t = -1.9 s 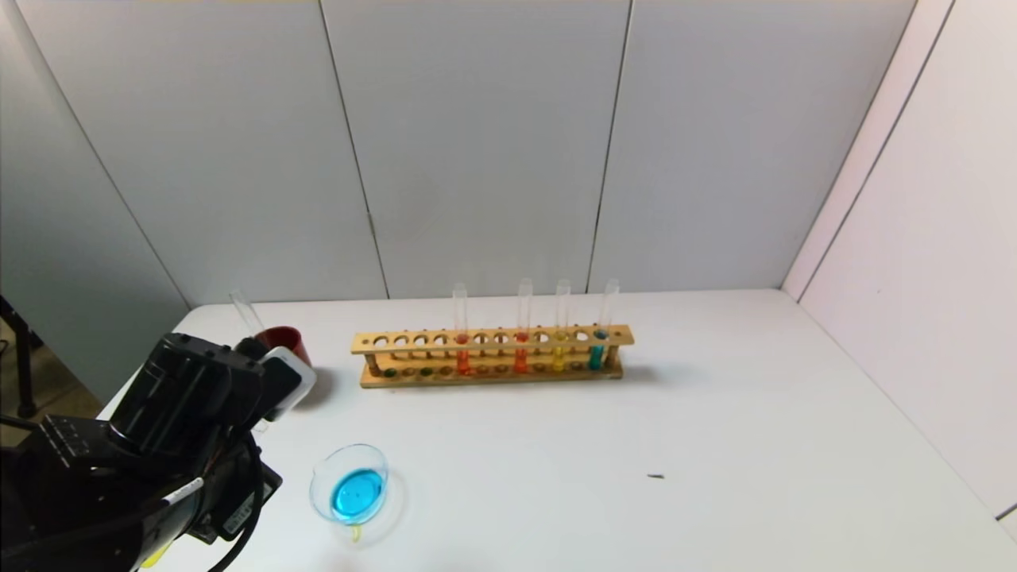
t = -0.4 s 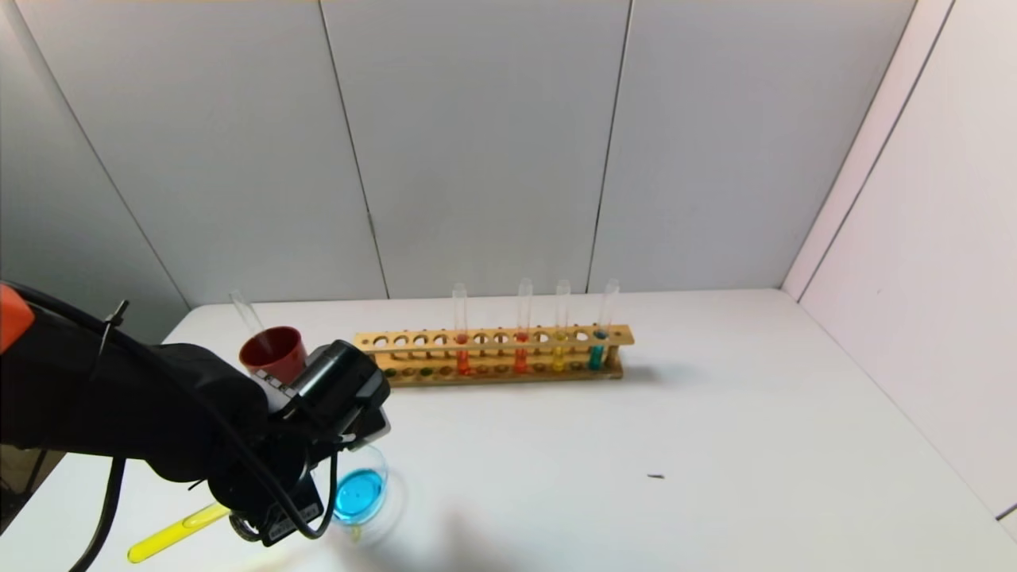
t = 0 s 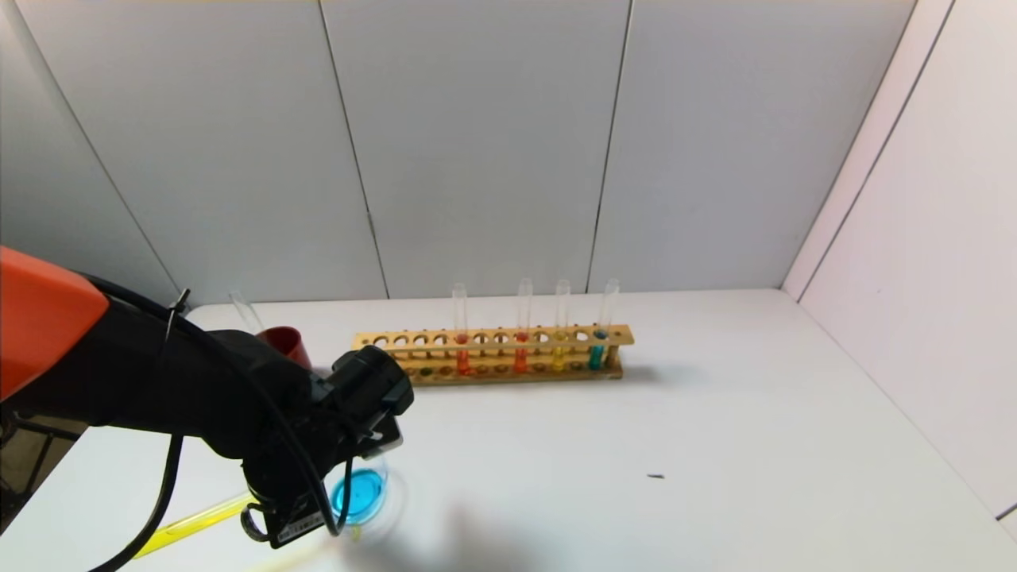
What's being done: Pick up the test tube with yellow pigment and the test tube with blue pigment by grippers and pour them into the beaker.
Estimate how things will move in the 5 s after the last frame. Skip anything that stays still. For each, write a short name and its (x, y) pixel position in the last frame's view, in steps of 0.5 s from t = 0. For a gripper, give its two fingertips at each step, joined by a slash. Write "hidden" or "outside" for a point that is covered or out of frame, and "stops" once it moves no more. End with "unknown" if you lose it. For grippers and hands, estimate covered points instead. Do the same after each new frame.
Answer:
test tube with yellow pigment: (238, 507) (246, 504) (242, 502) (235, 498) (236, 494) (239, 498) (242, 503) (251, 500) (267, 492) (262, 479) (242, 461)
robot's left gripper: (289, 475)/(293, 488) (297, 475)/(300, 489) (292, 478)/(294, 492) (284, 481)/(285, 496) (292, 477)/(292, 492) (300, 488)/(298, 502) (301, 492)/(299, 507) (303, 492)/(302, 507) (313, 482)/(312, 497) (309, 478)/(313, 491) (298, 444)/(304, 455)

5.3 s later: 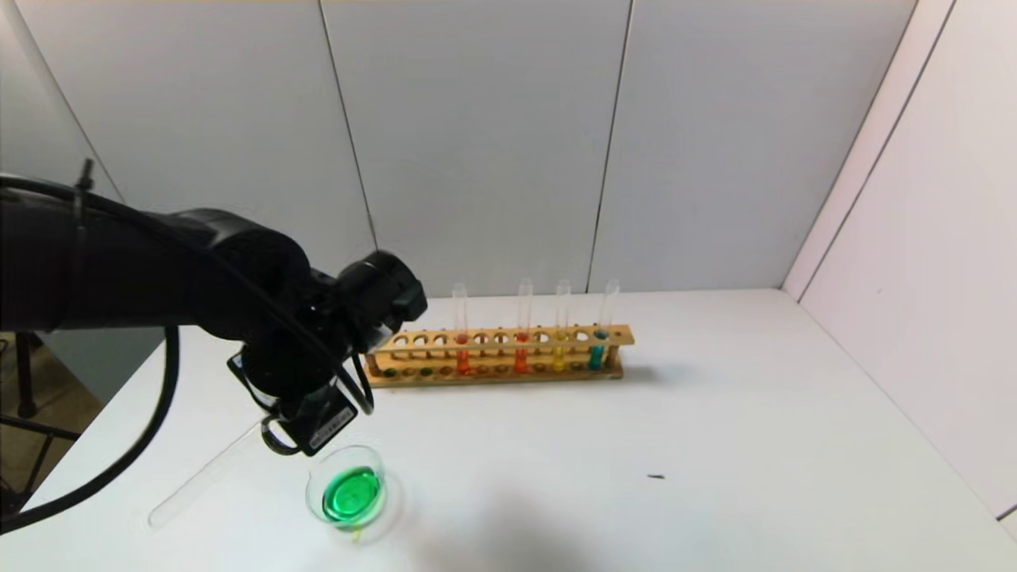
test tube with yellow pigment: (232, 451) (252, 375) (243, 299) (245, 281) (252, 280) (261, 305) (265, 328) (269, 341) (278, 349) stops
robot's left gripper: (293, 399)/(302, 409) (281, 306)/(295, 311) (243, 241)/(258, 243) (232, 227)/(246, 227) (248, 235)/(260, 235) (258, 261)/(270, 261) (262, 285)/(274, 285) (260, 304)/(274, 304) (228, 297)/(290, 297) (155, 250)/(251, 251) (0, 265)/(137, 262)

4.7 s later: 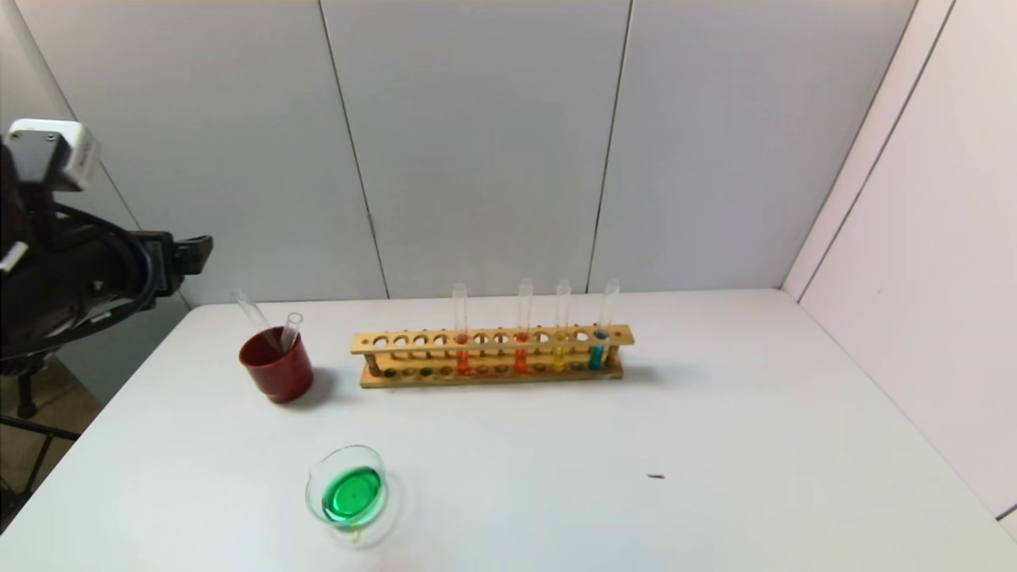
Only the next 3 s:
robot's left gripper: (97, 243)/(209, 244) outside/(51, 312) outside outside outside stops

